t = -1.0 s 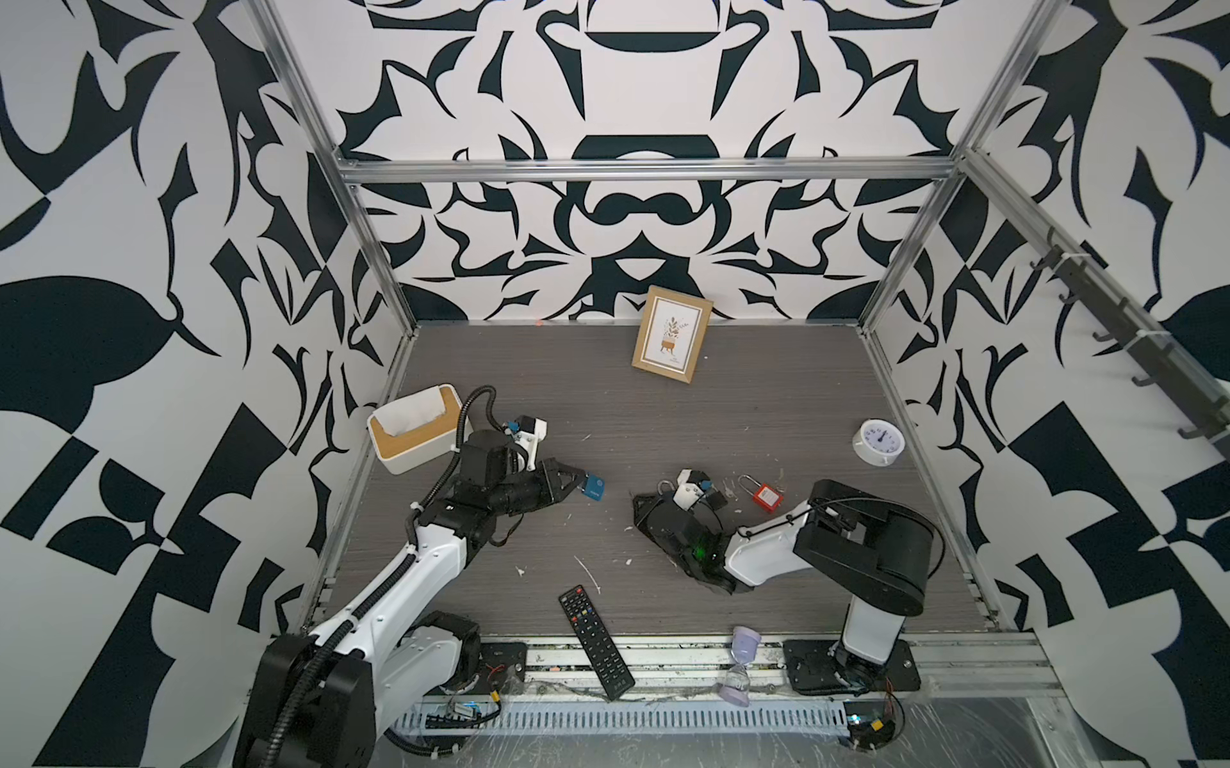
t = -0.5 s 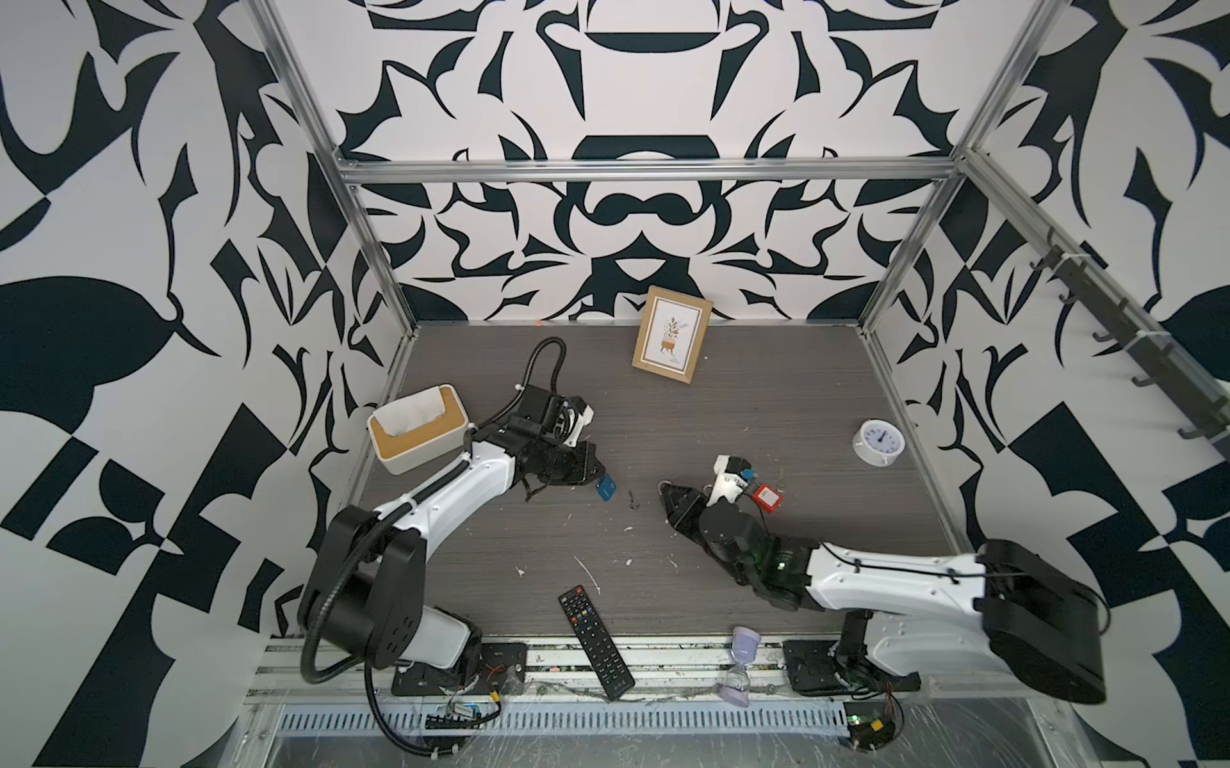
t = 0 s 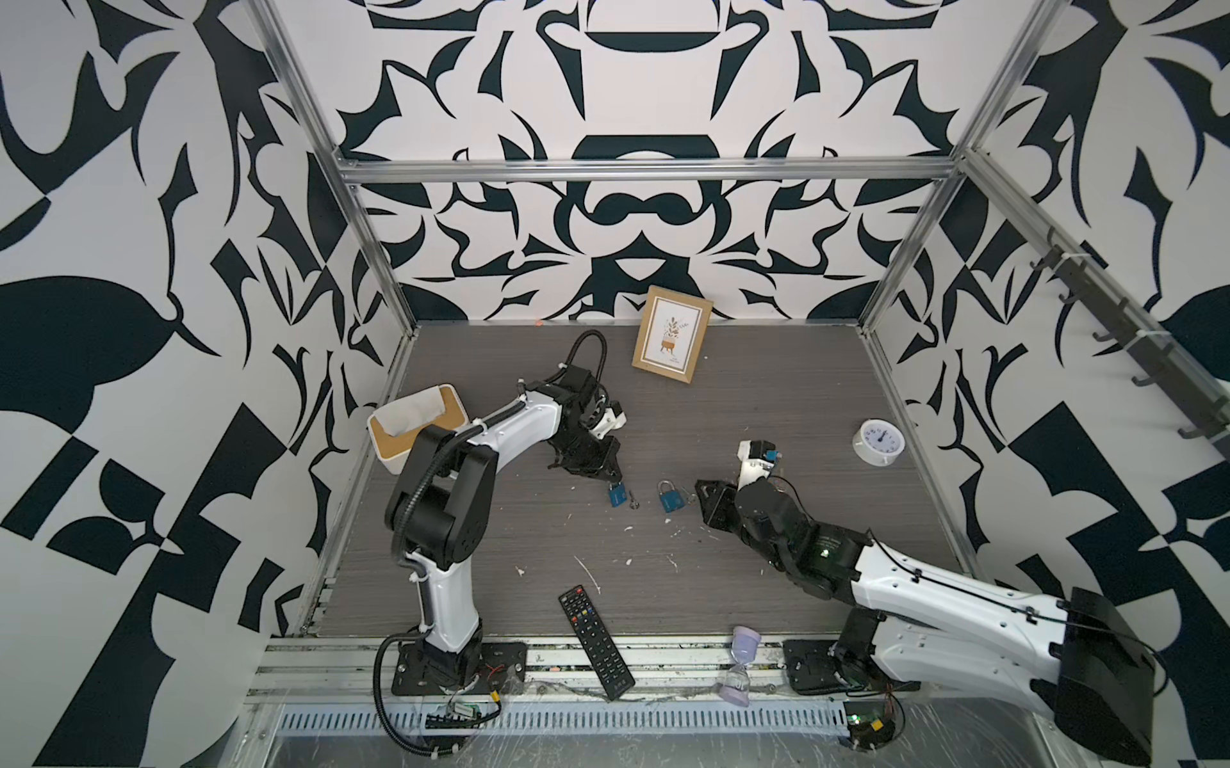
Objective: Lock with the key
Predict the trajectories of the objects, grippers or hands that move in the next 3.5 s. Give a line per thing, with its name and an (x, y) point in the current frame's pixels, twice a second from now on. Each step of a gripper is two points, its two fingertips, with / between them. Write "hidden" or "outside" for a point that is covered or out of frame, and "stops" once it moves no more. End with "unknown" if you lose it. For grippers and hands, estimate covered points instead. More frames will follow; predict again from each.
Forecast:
robot's left gripper: (617, 479)/(619, 479) (602, 487)/(624, 489) (537, 427)/(583, 438) (480, 443)/(528, 448) (457, 433)/(506, 429) stops
robot's right gripper: (698, 483)/(708, 486) (702, 491)/(713, 494) (711, 450)/(725, 450) (717, 441)/(769, 437) (757, 442)/(814, 436) (791, 467)/(842, 467) (782, 439)/(831, 441) (780, 439)/(829, 441)

